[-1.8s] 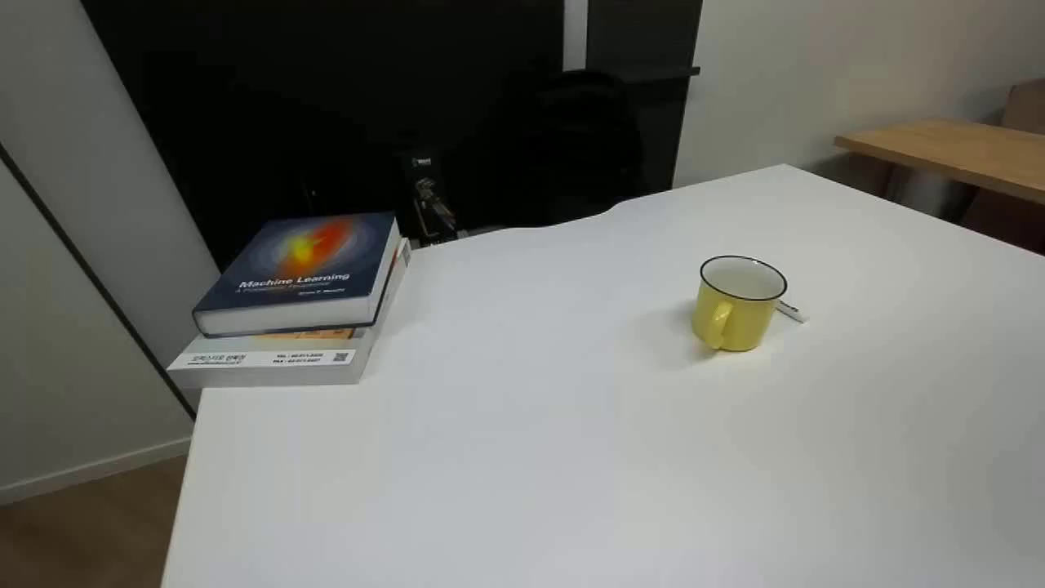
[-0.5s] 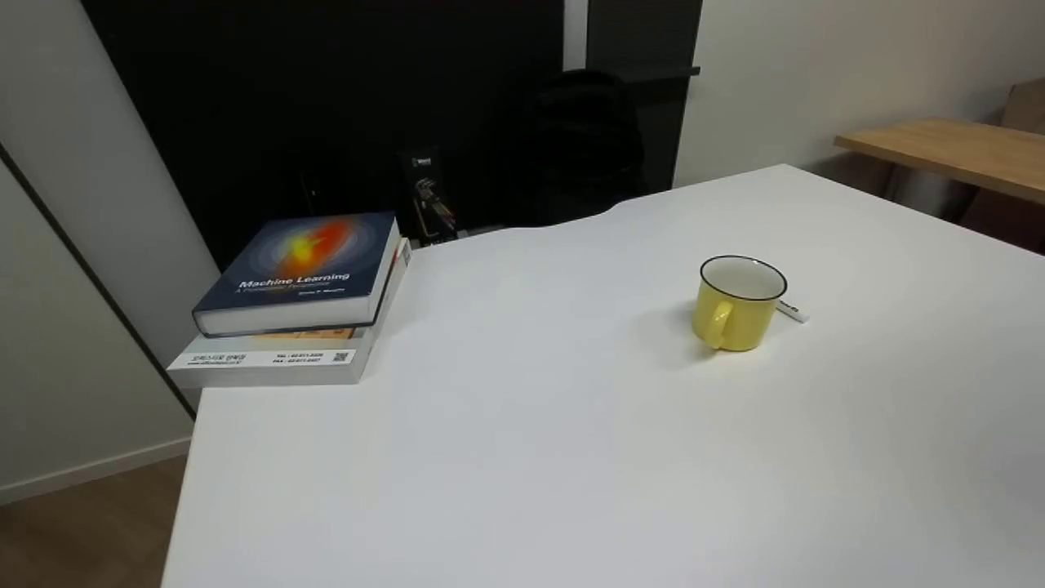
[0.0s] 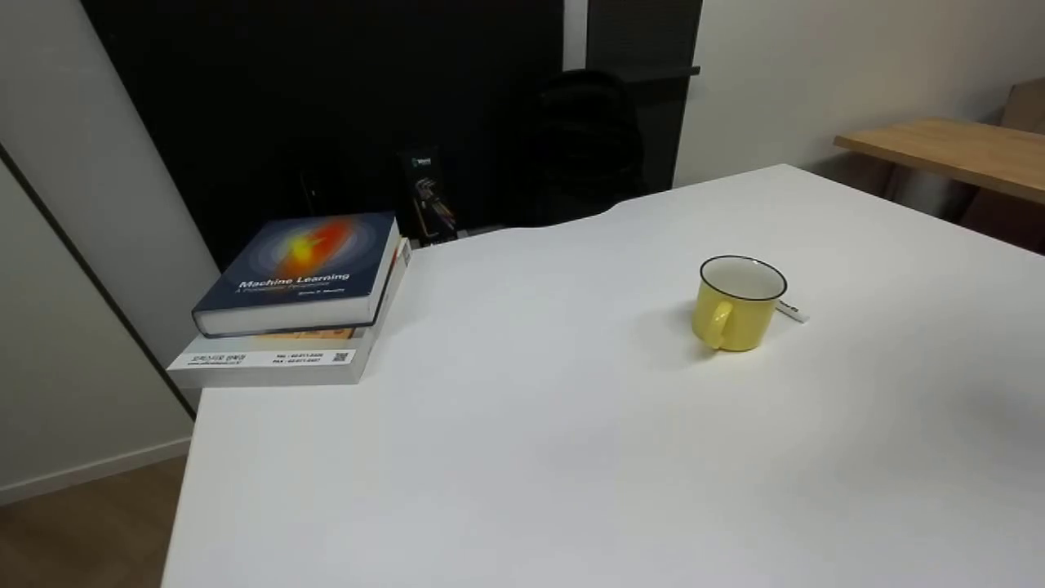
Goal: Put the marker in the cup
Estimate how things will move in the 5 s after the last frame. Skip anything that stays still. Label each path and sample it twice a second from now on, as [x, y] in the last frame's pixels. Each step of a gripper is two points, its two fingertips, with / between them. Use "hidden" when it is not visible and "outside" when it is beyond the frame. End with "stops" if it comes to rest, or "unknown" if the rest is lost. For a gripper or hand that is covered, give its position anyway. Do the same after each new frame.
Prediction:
gripper: outside outside/[1017, 269] [972, 234]/[916, 250] [895, 233]/[842, 248] [837, 241]/[788, 257] [823, 268]/[776, 287] [837, 274]/[790, 294] [860, 266]/[812, 286] [852, 265]/[803, 283] [846, 272]/[797, 289] [846, 272]/[797, 289]

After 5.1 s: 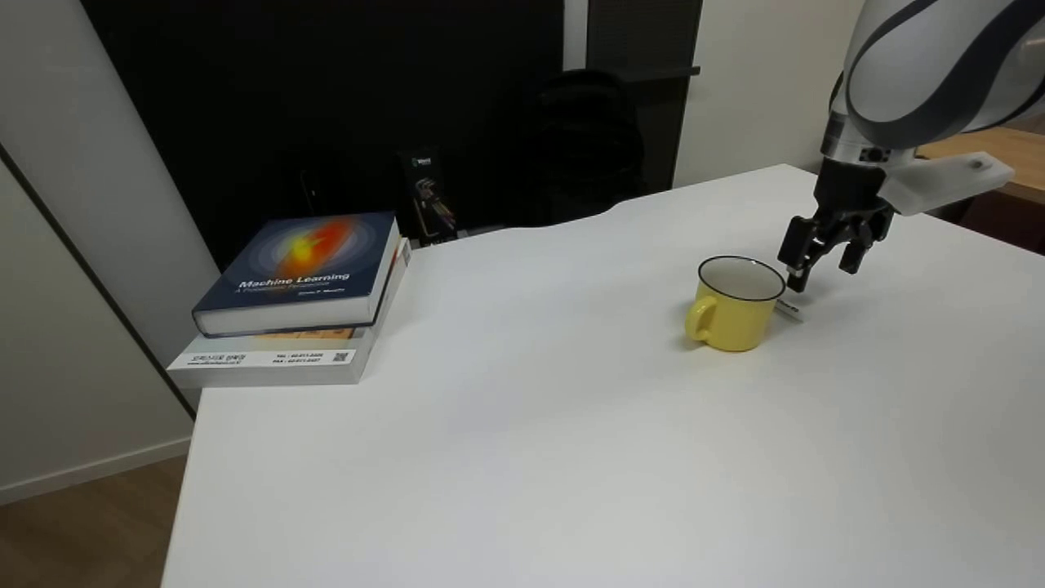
white marker with blue cap: [771, 302] [771, 302] [771, 302] [773, 298] [787, 283] [789, 251] [772, 219] [771, 196] [772, 222] [767, 252] [759, 273]
gripper: [846, 272]/[797, 289] [833, 272]/[785, 290] [820, 289]/[774, 307] [802, 303]/[778, 312] [808, 300]/[799, 304] [815, 264]/[805, 267] [794, 228]/[783, 231] [796, 200]/[783, 200] [801, 210]/[787, 208] [796, 255]/[781, 252] [781, 273]/[767, 271]

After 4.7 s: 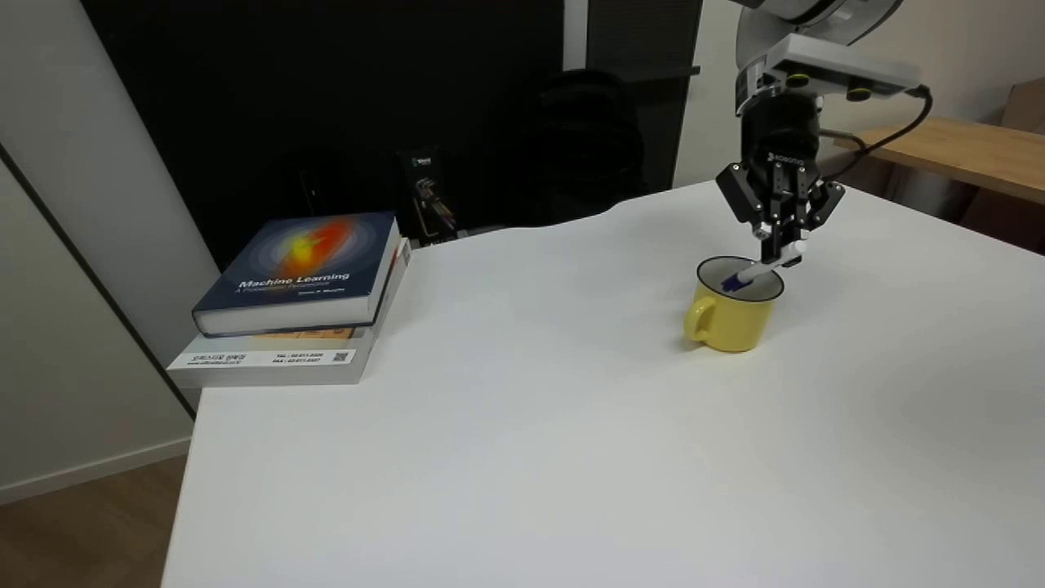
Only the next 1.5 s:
white marker with blue cap: [763, 266] [757, 279] [751, 292] [746, 302]
gripper: [788, 266]/[773, 263] [778, 277]/[761, 274] [790, 272]/[735, 263] [767, 247]/[704, 249]

